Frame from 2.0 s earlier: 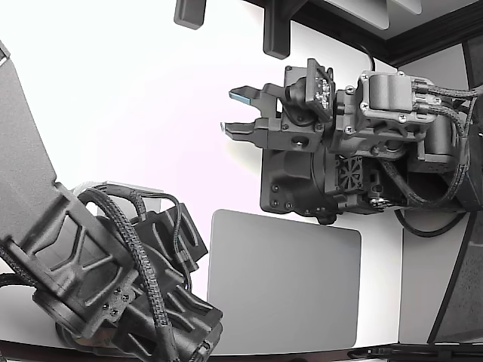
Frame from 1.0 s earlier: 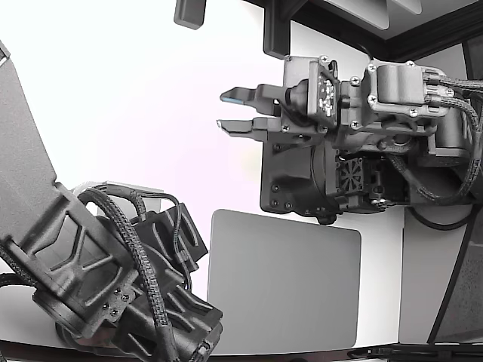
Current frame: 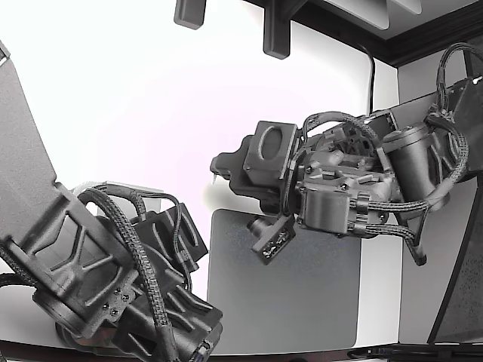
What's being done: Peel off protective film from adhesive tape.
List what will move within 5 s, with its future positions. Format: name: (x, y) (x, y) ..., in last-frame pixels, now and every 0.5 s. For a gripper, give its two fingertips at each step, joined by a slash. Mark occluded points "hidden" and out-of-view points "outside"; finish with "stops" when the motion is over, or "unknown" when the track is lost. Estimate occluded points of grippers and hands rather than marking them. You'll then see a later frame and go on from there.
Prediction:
right gripper: (214, 162)/(212, 169) (202, 171)/(202, 174) (190, 169)/(189, 172) (183, 170)/(183, 173) (176, 172)/(177, 175) (173, 179)/(174, 182) (170, 179)/(172, 182) (168, 179)/(170, 182) stops

